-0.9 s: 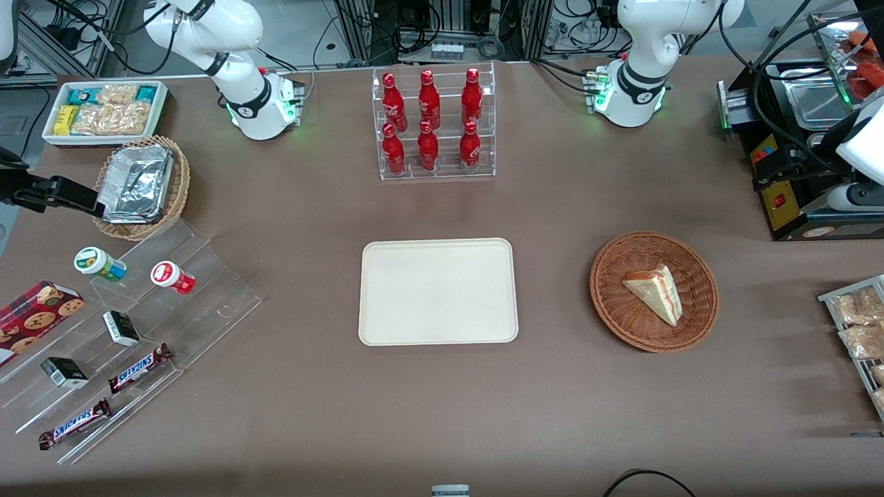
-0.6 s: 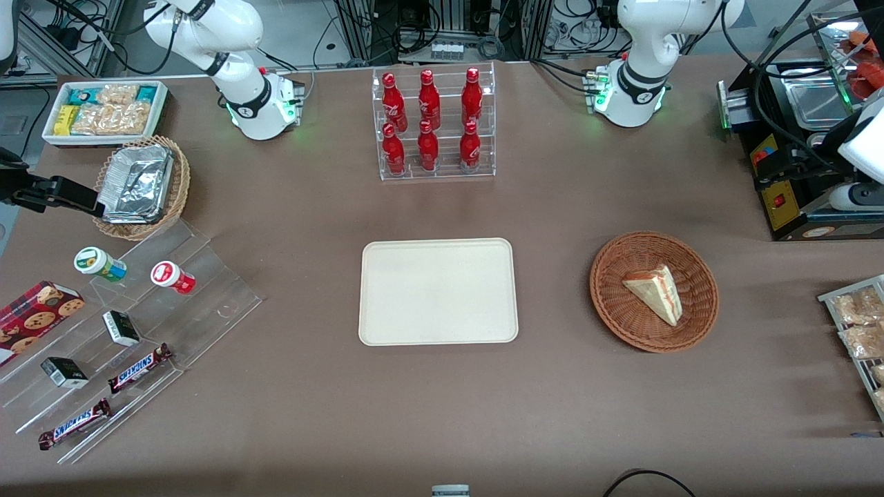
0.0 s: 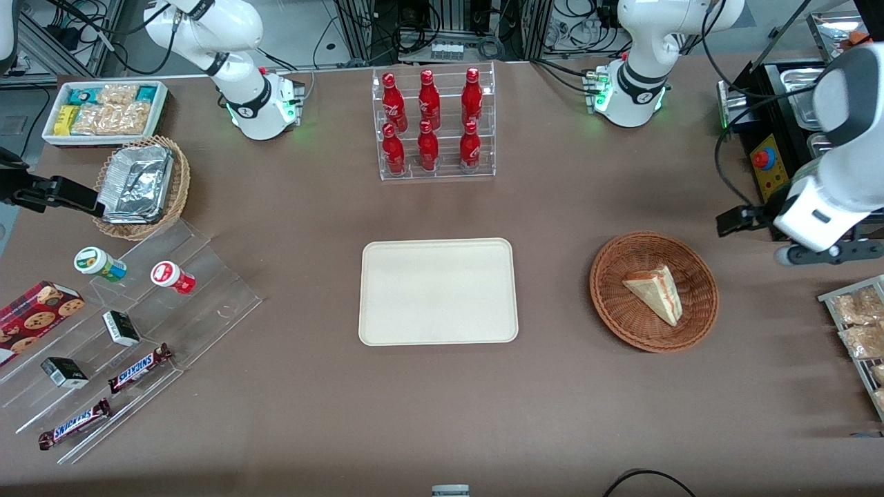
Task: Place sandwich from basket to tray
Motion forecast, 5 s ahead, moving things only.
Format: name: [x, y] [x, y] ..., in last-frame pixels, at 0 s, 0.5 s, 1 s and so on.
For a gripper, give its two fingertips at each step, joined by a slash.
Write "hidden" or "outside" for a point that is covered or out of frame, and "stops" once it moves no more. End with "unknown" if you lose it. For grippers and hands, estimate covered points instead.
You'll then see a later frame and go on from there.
triangular sandwich: [658, 293] [658, 293] [658, 293] [658, 293] [658, 293] [612, 285] [564, 277] [491, 281] [447, 293] [436, 299] [435, 295]
gripper: [721, 232]/[771, 227] [670, 265]/[704, 245] [654, 281]/[681, 258] [648, 290]/[673, 267] [646, 294]/[664, 276] [650, 279]/[657, 272] [583, 245]/[594, 239] [472, 253]/[483, 250] [439, 272]/[446, 271] [433, 282]/[439, 282] [423, 283]/[448, 282]

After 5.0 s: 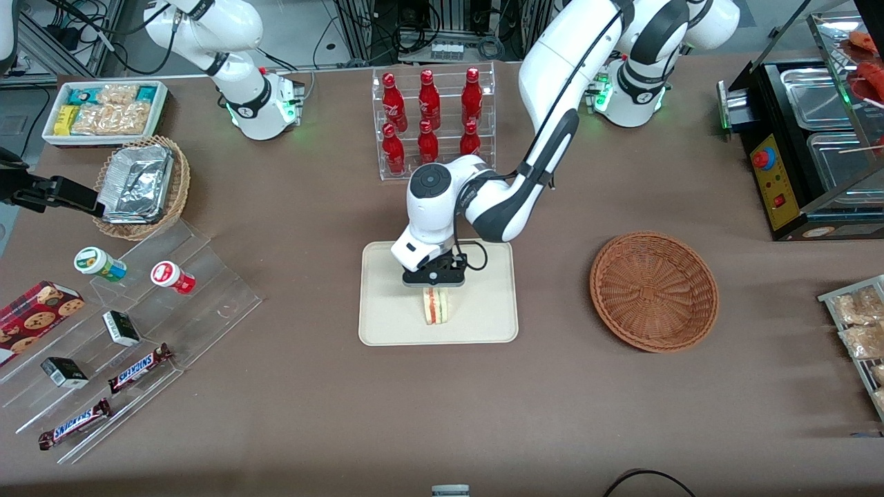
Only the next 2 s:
gripper: [424, 283]/[448, 282] [445, 282]/[486, 274] [559, 264]/[608, 252] [657, 231]/[712, 229] [701, 213]/[757, 215]

